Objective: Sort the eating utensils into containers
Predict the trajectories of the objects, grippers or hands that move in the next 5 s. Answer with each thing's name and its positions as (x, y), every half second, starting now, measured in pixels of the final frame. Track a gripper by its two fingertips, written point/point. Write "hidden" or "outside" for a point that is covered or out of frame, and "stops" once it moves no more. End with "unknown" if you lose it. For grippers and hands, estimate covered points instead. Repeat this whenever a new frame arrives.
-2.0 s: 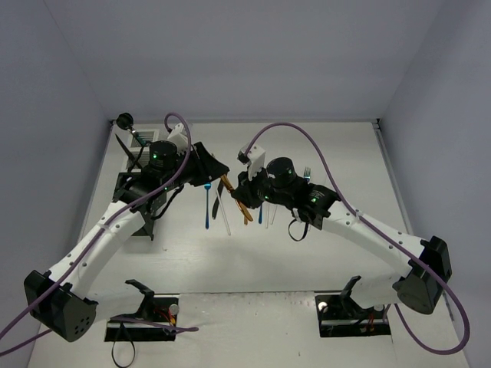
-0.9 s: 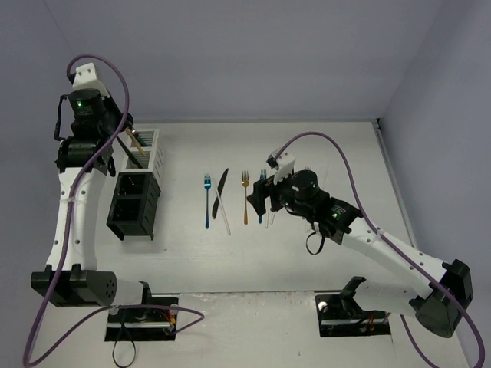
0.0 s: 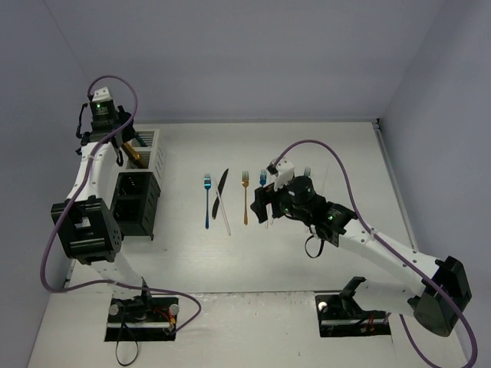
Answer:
black knife: (219, 193) (219, 193) (219, 193) (219, 193) (219, 193) (219, 193) (219, 193) (219, 193) (222, 194) (219, 182) (140, 144)
white chopstick: (222, 209) (222, 209) (222, 209) (225, 209) (239, 200) stops
robot's left gripper: (121, 137)/(131, 132) (181, 137)/(194, 135) (226, 202)/(239, 202) (219, 217)/(232, 215) (228, 209)/(241, 207) (225, 197)/(238, 199) (215, 198)/(227, 200) (215, 198)/(226, 200) (220, 197)/(224, 198) (216, 184)/(220, 185) (139, 141)/(143, 140)
robot's right gripper: (252, 205)/(272, 194) (258, 205)/(279, 196) (266, 205)/(288, 198) (270, 209)/(292, 202) stops

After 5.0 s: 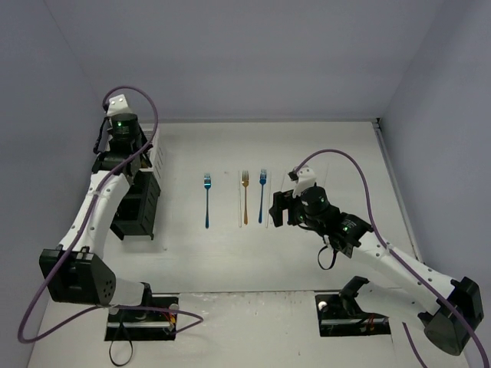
black knife: (140, 144) (126, 149) hidden hidden (129, 150) stops
blue fork: (207, 201) (207, 201) (207, 201) (207, 201) (207, 201) (206, 199) (201, 188) (154, 156) (121, 166) hidden (124, 174)
robot's left gripper: (139, 141)/(143, 140) (124, 140)/(127, 138) (134, 156)/(137, 154) (137, 149)/(152, 142) (187, 181)/(202, 179) (206, 198)/(215, 197) (209, 195)/(211, 195) (143, 146)/(145, 145) (111, 154)/(113, 152) (119, 170)/(124, 167) (150, 151)/(163, 147)
robot's right gripper: (270, 210)/(292, 203) (272, 214)/(294, 206) (272, 214)/(294, 206) (273, 213)/(296, 206) (274, 214)/(297, 208) (277, 212)/(300, 207) (278, 213)/(301, 207) (279, 213)/(302, 207) (279, 213)/(302, 207) (280, 214)/(302, 208) (283, 211)/(306, 207)

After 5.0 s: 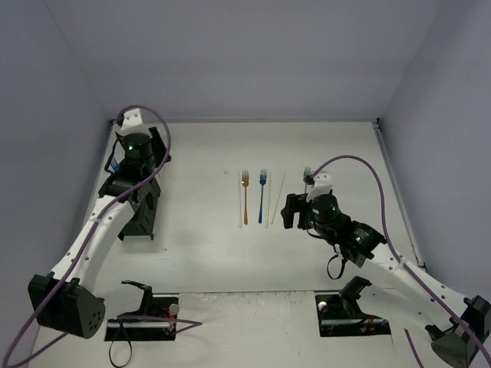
gold fork: (245, 198) (245, 198) (245, 198) (245, 198) (245, 196) (239, 172) (204, 161) (144, 159) (120, 170) hidden (122, 174)
robot's left gripper: (151, 151)/(164, 147) (240, 184)/(252, 185) (248, 197)/(255, 197) (244, 192)/(252, 193) (244, 191)/(251, 192) (246, 182)/(248, 182) (152, 130)/(155, 129) (104, 140)/(106, 139) (115, 162)/(120, 158) (125, 146)/(144, 137) (151, 183)/(175, 181)
robot's right gripper: (283, 211)/(306, 207) (296, 207)/(320, 208) (299, 209)/(323, 210) (298, 210)/(323, 211) (298, 210)/(323, 211) (298, 210)/(323, 211) (296, 212)/(320, 212) (295, 213)/(319, 213) (294, 214)/(318, 213) (295, 205)/(312, 206) (302, 185)/(314, 187)

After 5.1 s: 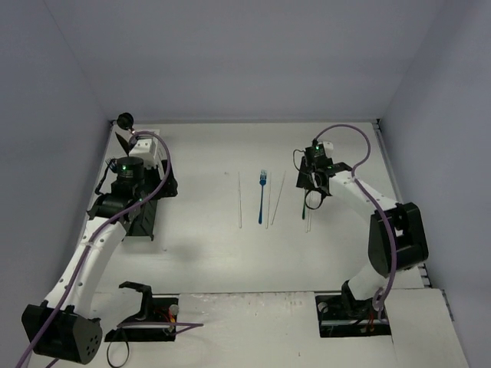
silver fork with green handle: (305, 193) (304, 193) (304, 192) (301, 188) (266, 175) (237, 185) (231, 184) (155, 165) (120, 157) (117, 169) hidden
robot's left gripper: (151, 185)/(175, 182) (149, 185)/(174, 183) (150, 185)/(174, 183) (152, 186)/(176, 184) (179, 166)/(199, 164) (212, 163)/(230, 164) (220, 162)/(222, 162) (152, 148)/(154, 148) (98, 141)/(100, 140) (104, 156)/(113, 153) (115, 163)/(140, 155)
robot's right gripper: (301, 184)/(312, 186) (298, 191)/(307, 192) (298, 191)/(305, 193) (301, 191)/(303, 191) (267, 174)/(269, 174) (236, 186)/(238, 185) (232, 188)/(236, 184) (233, 191)/(251, 179) (246, 196)/(265, 186) (253, 190)/(273, 185) (256, 187)/(271, 186)

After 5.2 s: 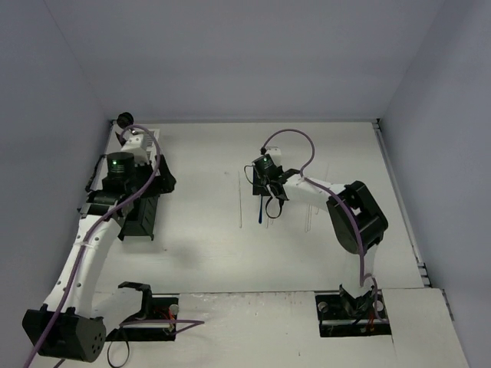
blue fork: (262, 196) (261, 196) (252, 193) (235, 187) (231, 189) (224, 187) (170, 176) (117, 167) (119, 172) stops
robot's left gripper: (151, 184)/(174, 180) (162, 198)/(184, 196) (167, 193)/(188, 191) (184, 169)/(204, 168) (201, 163)/(218, 166) (214, 163)/(217, 163) (155, 152)/(158, 152) (92, 140)/(95, 140) (103, 155)/(109, 154) (122, 161)/(144, 155) (178, 199)/(202, 200)
robot's right gripper: (258, 190)/(270, 190) (257, 190)/(264, 190) (258, 190)/(260, 190) (229, 172)/(231, 171) (223, 181)/(225, 180) (221, 183)/(223, 181) (228, 192)/(246, 181) (248, 193)/(267, 185) (269, 190)/(290, 187) (313, 187)/(332, 193) (320, 196)/(328, 199)

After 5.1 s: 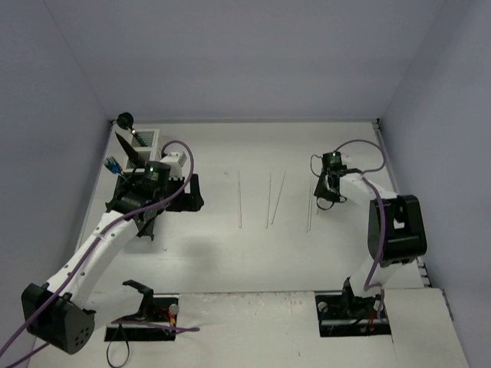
white chopstick: (323, 189) (324, 189) (297, 164) (246, 177) (229, 173) (176, 172) (120, 188) (114, 201) (118, 204) (119, 204) hidden
robot's left gripper: (179, 201)/(202, 201) (182, 201)/(206, 201) (193, 180)/(216, 179) (212, 164)/(233, 164) (225, 161)/(228, 161) (193, 162)/(195, 162) (94, 175)/(96, 174) (104, 193)/(110, 189) (99, 180)/(123, 166) (153, 185)/(177, 179) (172, 191)/(198, 189)
robot's right gripper: (320, 196)/(327, 199) (322, 196)/(325, 197) (300, 176)/(302, 176) (243, 186)/(245, 184) (233, 186)/(235, 184) (226, 190)/(245, 174) (259, 187)/(281, 179) (273, 189)/(297, 183) (300, 193)/(320, 196) (304, 203)/(317, 205) (312, 202)/(319, 204)

